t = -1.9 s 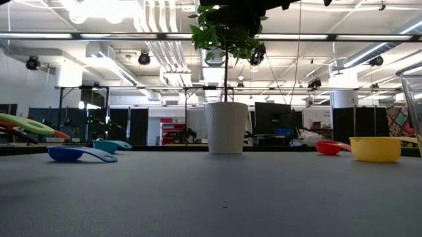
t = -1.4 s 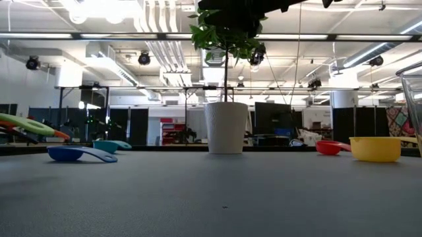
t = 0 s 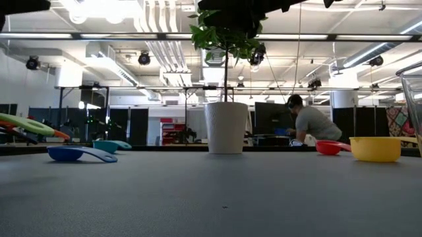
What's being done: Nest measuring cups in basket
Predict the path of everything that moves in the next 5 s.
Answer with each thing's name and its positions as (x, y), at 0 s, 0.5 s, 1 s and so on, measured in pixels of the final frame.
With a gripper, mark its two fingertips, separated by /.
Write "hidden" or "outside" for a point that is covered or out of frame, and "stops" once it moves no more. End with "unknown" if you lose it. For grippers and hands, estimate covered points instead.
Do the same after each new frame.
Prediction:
robot's left gripper: (48, 5)/outside (59, 17)/(57, 8) (61, 17)/(60, 9) (69, 23)/(68, 16) (81, 59)/(82, 54) (79, 14)/(76, 7) (125, 13)/(123, 6) (128, 10)/(126, 3) outside outside (132, 1)/outside
robot's right gripper: (198, 9)/(203, 22) (199, 17)/(204, 28) (199, 20)/(204, 31) (212, 39)/(217, 46) (226, 54)/(230, 61) (232, 46)/(231, 57) (240, 33)/(237, 46) (267, 27)/(261, 42) (291, 31)/(284, 47) (327, 63)/(320, 74) (370, 96)/(367, 100)

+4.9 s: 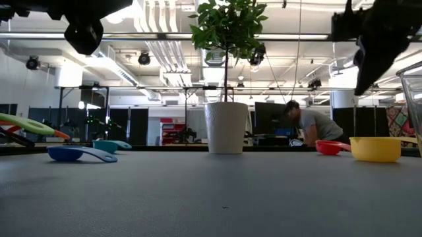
yellow measuring cup: (378, 149) (378, 149) (378, 149) (370, 143) (330, 113) (289, 95) (248, 95) (220, 94) (211, 91) (201, 88) (194, 88)
robot's left gripper: (132, 0)/outside (132, 2)/outside (132, 2)/outside (132, 1)/outside (132, 3)/outside (132, 8)/(130, 1) (133, 20)/(130, 7) (132, 32)/(129, 18) (133, 38)/(132, 19) (138, 50)/(144, 37) (151, 50)/(160, 42)
robot's right gripper: (363, 89)/(360, 95) (381, 120)/(383, 118) (382, 139)/(386, 135) (382, 150)/(385, 148) (359, 132)/(359, 132) (273, 80)/(273, 80) (238, 90)/(238, 90) (215, 92)/(215, 92) (216, 94)/(216, 94) (200, 75)/(200, 75) (202, 80)/(202, 80)

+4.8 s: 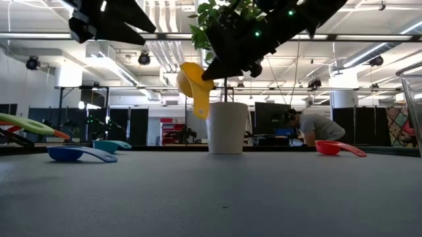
yellow measuring cup: (195, 86) (193, 91) (190, 97) (188, 97) (186, 96) (186, 96) (185, 94) (182, 89) (178, 84) (159, 71) (127, 54)
robot's left gripper: (146, 44)/(155, 33) (150, 60)/(160, 53) (164, 64)/(175, 56) (170, 66)/(181, 59) (172, 80)/(183, 74) (176, 78)/(176, 78) (175, 81)/(177, 80) (173, 82)/(183, 77) (176, 82)/(178, 81) (172, 84)/(173, 84) (146, 73)/(147, 72)
robot's right gripper: (204, 80)/(204, 80) (201, 84)/(201, 84) (199, 87)/(199, 87) (196, 91)/(196, 91) (192, 84)/(192, 84) (191, 84)/(191, 84) (189, 80)/(189, 80) (184, 72)/(184, 72) (183, 69)/(183, 69) (179, 65)/(182, 66) (181, 52)/(190, 55)

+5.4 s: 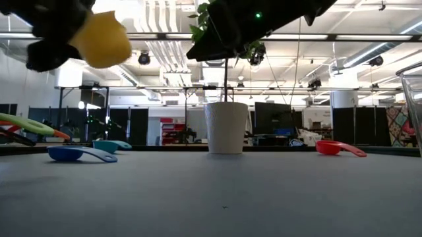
yellow measuring cup: (102, 41) (40, 41) (7, 27) hidden hidden hidden (1, 84) (4, 120) (5, 127) (5, 124) (7, 114)
green measuring cup: (24, 124) (24, 124) (24, 124) (24, 124) (25, 124) (28, 124) (29, 113) (30, 124) stops
orange measuring cup: (32, 129) (32, 129) (32, 129) (32, 129) (31, 129) (31, 129) (28, 126) hidden hidden (1, 137) (3, 136)
dark purple measuring cup: hidden hidden hidden hidden hidden hidden (3, 91) (28, 114) (34, 120) stops
robot's left gripper: (113, 63)/(113, 63) (42, 67)/(43, 66) outside outside outside outside outside outside outside outside outside

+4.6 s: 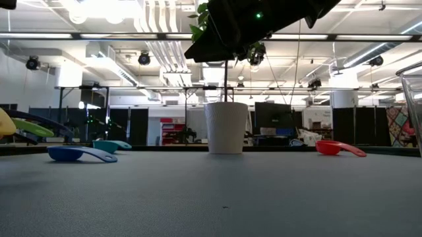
yellow measuring cup: (5, 124) (8, 111) (10, 99) (12, 87) (13, 77) (12, 76) (10, 78) (13, 81) (18, 106) (21, 113) (21, 113)
green measuring cup: (30, 128) (30, 125) (31, 123) (30, 121) (26, 119) (27, 122) (29, 125) (33, 127) (29, 128) stops
orange measuring cup: (1, 137) (3, 136) (4, 135) (6, 136) (6, 139) (7, 141) (7, 142) (9, 135) (9, 140) stops
dark purple measuring cup: (34, 119) (35, 118) (35, 116) (34, 113) (32, 109) (31, 110) (29, 112) (34, 111) (34, 119) stops

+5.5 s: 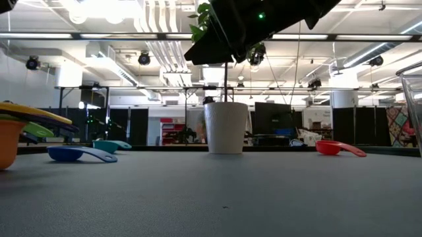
teal measuring cup: (108, 146) (108, 146) (108, 146) (108, 146) (108, 146) (108, 146) (104, 144) (92, 125) (47, 88) (28, 65) (20, 60)
robot's left gripper: outside (42, 97)/(42, 85) (70, 107)/(76, 105) (103, 108)/(110, 109) (106, 117)/(112, 118) (98, 135)/(100, 141) (95, 146)/(96, 150) (88, 126)/(89, 126) (42, 75)/(42, 75) outside outside
robot's right gripper: (186, 59)/(193, 63) (180, 66)/(188, 71) (180, 66)/(187, 71) (181, 68)/(188, 72) (186, 78)/(192, 81) (186, 78)/(192, 81) (185, 77)/(191, 81) (187, 81)/(193, 84) stops

